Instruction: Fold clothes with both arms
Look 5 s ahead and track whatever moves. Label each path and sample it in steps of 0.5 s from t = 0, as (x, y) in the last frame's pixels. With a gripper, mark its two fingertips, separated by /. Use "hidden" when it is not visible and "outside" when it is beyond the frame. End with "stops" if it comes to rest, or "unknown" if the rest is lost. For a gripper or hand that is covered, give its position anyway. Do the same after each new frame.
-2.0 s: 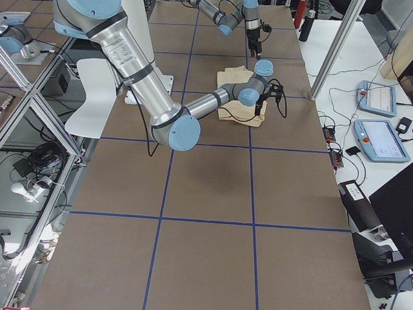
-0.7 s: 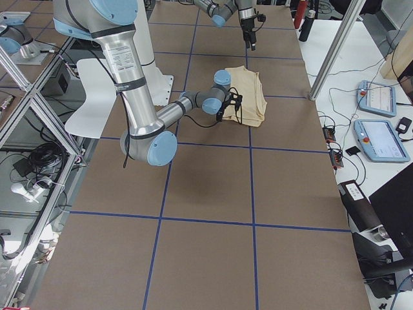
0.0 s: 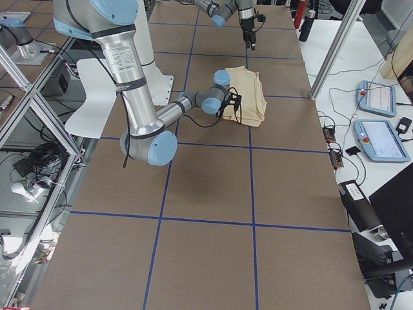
pale yellow shirt: (241, 97) (240, 97) (221, 100) (202, 105) (190, 107) stops
robot's left gripper: (248, 49)/(253, 51) (248, 49)/(253, 51) (247, 47)/(252, 50) (247, 47)/(251, 50) (246, 48)/(251, 50) (239, 49)/(243, 52) (208, 61)/(214, 63) (188, 72)/(193, 77) (185, 77)/(190, 82) stops
robot's right gripper: (221, 115)/(221, 116) (217, 113)/(217, 114) (191, 105)/(190, 105) (163, 106)/(163, 107) (154, 111)/(153, 112) (171, 102)/(166, 109) (203, 86)/(196, 99) (216, 83)/(210, 97) stops

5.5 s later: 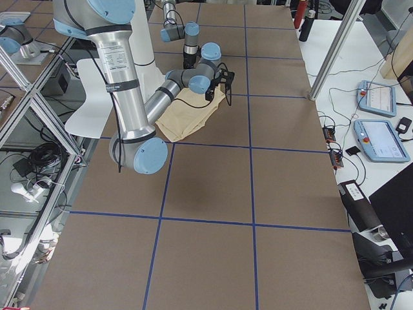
pale yellow shirt: (190, 107) (190, 107) (190, 107) (192, 106) (198, 104) (206, 101) (214, 98) (223, 96) (228, 94) (230, 94) (233, 93)
robot's left gripper: (187, 80)/(190, 83) (187, 80)/(190, 83) (189, 81)/(190, 82) (196, 80)/(196, 80) (209, 75)/(209, 75) (228, 76)/(228, 76) (240, 80)/(240, 80) (253, 81)/(253, 81) (260, 78)/(260, 78) (257, 69)/(262, 70) (249, 58)/(255, 60)
robot's right gripper: (216, 87)/(211, 100) (216, 88)/(210, 101) (216, 88)/(210, 101) (216, 88)/(210, 102) (216, 88)/(211, 102) (216, 89)/(211, 103) (217, 90)/(211, 104) (217, 92)/(212, 105) (218, 92)/(212, 105) (216, 91)/(211, 105) (208, 91)/(206, 103)

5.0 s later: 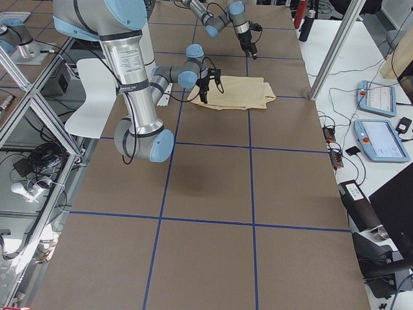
robot's right gripper: (208, 91)/(206, 103) (206, 96)/(206, 106) (204, 100)/(205, 110) (203, 102)/(204, 111) (204, 105)/(205, 114) (203, 106)/(204, 116) (208, 97)/(210, 107) (207, 99)/(209, 108) (206, 100)/(208, 109) stops

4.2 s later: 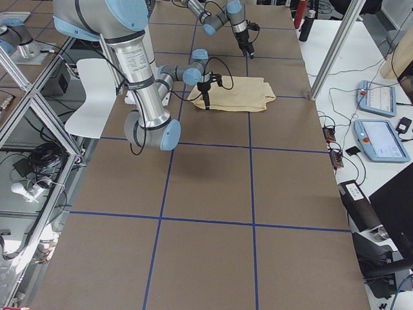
robot's right gripper: (205, 101)/(207, 110) (204, 102)/(206, 111) (204, 105)/(206, 114) (205, 108)/(207, 117) (210, 104)/(212, 114) (225, 96)/(228, 106) (229, 100)/(233, 110) (229, 104)/(232, 114) (230, 106)/(233, 116) (232, 111)/(235, 122) (232, 107)/(236, 118)

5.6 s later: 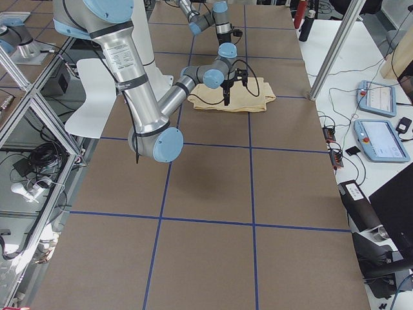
robot's left gripper: (224, 63)/(230, 65) (204, 72)/(210, 73) (198, 76)/(204, 78) (198, 77)/(204, 80) (199, 78)/(203, 80) (201, 80)/(201, 80) (202, 79)/(202, 79) (200, 76)/(201, 76) stops
robot's right gripper: (225, 92)/(226, 105) (221, 88)/(219, 101) (218, 88)/(217, 100) (218, 88)/(217, 101) (218, 88)/(217, 101) (218, 89)/(217, 102) (216, 89)/(214, 102) (208, 89)/(205, 101) (197, 91)/(191, 101) (198, 92)/(191, 102) (200, 93)/(191, 102)

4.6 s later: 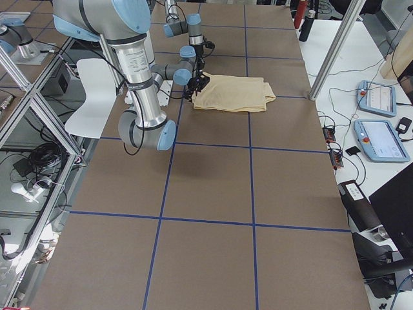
robot's left gripper: (200, 76)/(201, 76) (200, 76)/(200, 76) (200, 76)/(200, 76) (200, 76)/(200, 76) (200, 76)/(200, 76) (200, 76)/(200, 76) (200, 76)/(200, 76) (200, 76)/(200, 76) (193, 76)/(193, 76) (182, 73)/(182, 73) (194, 67)/(194, 67)
robot's right gripper: (199, 92)/(191, 102) (201, 94)/(191, 102) (202, 94)/(193, 103) (203, 96)/(193, 104) (202, 97)/(193, 104) (200, 99)/(195, 103) (199, 98)/(198, 99) (199, 98)/(198, 98) (188, 94)/(187, 94) (184, 92)/(184, 93) (199, 90)/(199, 91)

